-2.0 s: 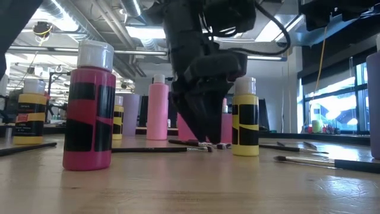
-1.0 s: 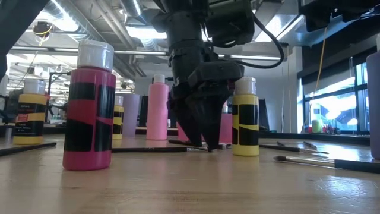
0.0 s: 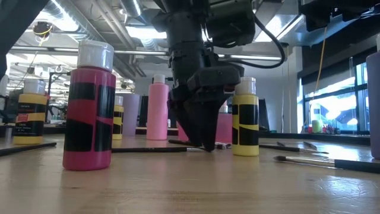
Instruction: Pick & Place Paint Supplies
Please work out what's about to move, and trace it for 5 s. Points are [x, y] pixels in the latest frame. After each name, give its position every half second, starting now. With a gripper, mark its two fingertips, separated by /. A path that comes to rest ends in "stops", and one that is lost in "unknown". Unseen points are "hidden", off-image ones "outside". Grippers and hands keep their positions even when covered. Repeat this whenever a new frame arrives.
thin black paintbrush: [156, 150] [155, 151] [154, 151] [153, 151] [153, 150] [153, 151] [153, 151] [153, 151] [153, 147] [176, 129] [193, 83]
robot's left gripper: [194, 158]/[204, 162] [194, 159]/[202, 162] [195, 159]/[200, 161] [198, 160]/[198, 161] [198, 160]/[198, 160] [195, 160]/[195, 160] [193, 160]/[193, 160] [196, 156]/[196, 156] [200, 146]/[200, 146] [225, 115]/[225, 115] [226, 66]/[226, 66]

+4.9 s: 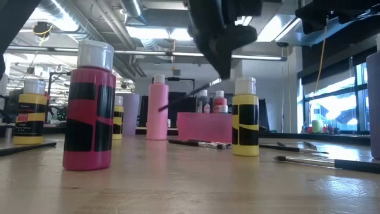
thin black paintbrush: [192, 93] [195, 40] [174, 16] [140, 11] [126, 32] [125, 55] [125, 79] [131, 96] hidden hidden hidden
robot's left gripper: [226, 76]/[226, 76] [217, 25]/[217, 25] outside outside [135, 17]/[135, 17] [126, 34]/[126, 34] [131, 54]/[131, 54] [139, 68]/[139, 68] [140, 70]/[140, 70] [137, 72]/[141, 73] [138, 42]/[147, 45]
robot's right gripper: [313, 2]/[296, 13] [315, 3]/[297, 14] [308, 12]/[291, 22] [309, 14]/[291, 23] [308, 15]/[290, 24] [302, 16]/[284, 24] [292, 17]/[275, 22] [282, 30]/[268, 34] stops

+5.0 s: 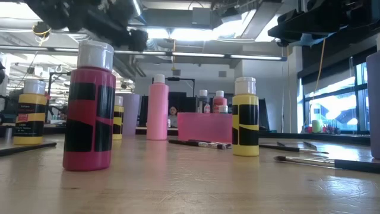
tall light pink paint bottle: [157, 109] [157, 109] [157, 109] [158, 109] [159, 109] [159, 109] [161, 109] [163, 96] [166, 82] [172, 86] [179, 95]
robot's left gripper: [138, 42]/[147, 45] [156, 23]/[160, 16] [152, 58]/[157, 54] [157, 81]/[161, 79] [161, 77]/[165, 75] [162, 82]/[166, 80] [166, 87]/[170, 85] [167, 86]/[169, 85] [169, 66]/[172, 65] [175, 35]/[179, 34] [184, 62]/[188, 60]
robot's right gripper: [280, 28]/[267, 33] [279, 25]/[266, 31] [278, 20]/[265, 27] [278, 20]/[265, 27] [279, 22]/[265, 29] [278, 22]/[265, 29] [278, 22]/[265, 29] [279, 23]/[266, 29] [280, 27]/[267, 33] [280, 28]/[267, 34] [281, 30]/[268, 36]

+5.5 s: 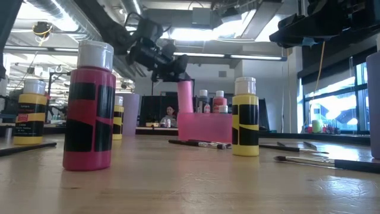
tall light pink paint bottle: [186, 103] [187, 109] [187, 114] stops
robot's left gripper: [186, 79]/[190, 78] [188, 90]/[192, 89] [191, 94]/[195, 93] [190, 94]/[195, 94] [191, 91]/[199, 92] [189, 72]/[198, 71] [186, 50]/[193, 47] [182, 55]/[187, 53] [180, 48]/[184, 48] [179, 44]/[185, 44] [179, 45]/[186, 42]
robot's right gripper: [282, 33]/[269, 39] [283, 34]/[269, 39] [283, 34]/[269, 39] [283, 34]/[269, 39] [284, 36]/[270, 41] [283, 36]/[269, 40] [281, 19]/[267, 26] [280, 33]/[268, 42] [281, 38]/[274, 42] [296, 49]/[287, 47] [312, 80]/[296, 79]

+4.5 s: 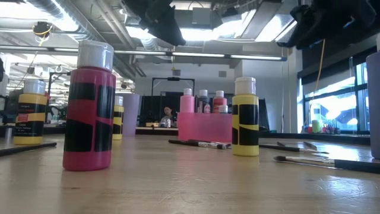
tall purple paint bottle: [375, 102] [375, 102] [377, 121] [378, 128] stops
robot's left gripper: [179, 44]/[185, 44] [179, 45]/[186, 42] [176, 36]/[186, 30] [174, 31]/[185, 25] [174, 31]/[184, 25] [174, 32]/[184, 26] stops
robot's right gripper: [296, 49]/[287, 47] [312, 80]/[296, 79] [331, 104]/[308, 103] [315, 106]/[295, 101] [329, 118]/[306, 114] [319, 126]/[297, 120] [325, 140]/[301, 134] [332, 146]/[307, 141] [330, 148]/[308, 144] [329, 152]/[308, 148] [329, 152]/[309, 149]

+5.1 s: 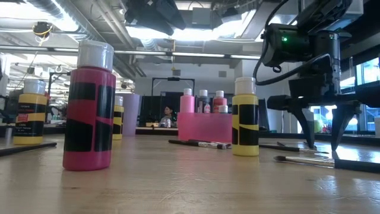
thin black paintbrush: [311, 146] [311, 146] [312, 145] [312, 144] [309, 140] [307, 135] [304, 128] [296, 117] [281, 99] [268, 69] [254, 36]
robot's left gripper: [174, 34]/[185, 29] [174, 34]/[185, 29] [174, 33]/[184, 27] [174, 33]/[184, 27] [174, 33]/[184, 27] [174, 36]/[185, 31] [175, 43]/[186, 41] [176, 47]/[186, 45] [175, 45]/[185, 44] [181, 37]/[190, 38] [212, 4]/outside
robot's right gripper: [329, 152]/[309, 149] [327, 151]/[313, 149] [324, 151]/[316, 150] [322, 151]/[322, 150] [306, 142]/[306, 142] [296, 131]/[296, 131] [288, 116]/[288, 116] [285, 96]/[285, 96] [281, 71]/[281, 71] [272, 39]/[272, 39] outside

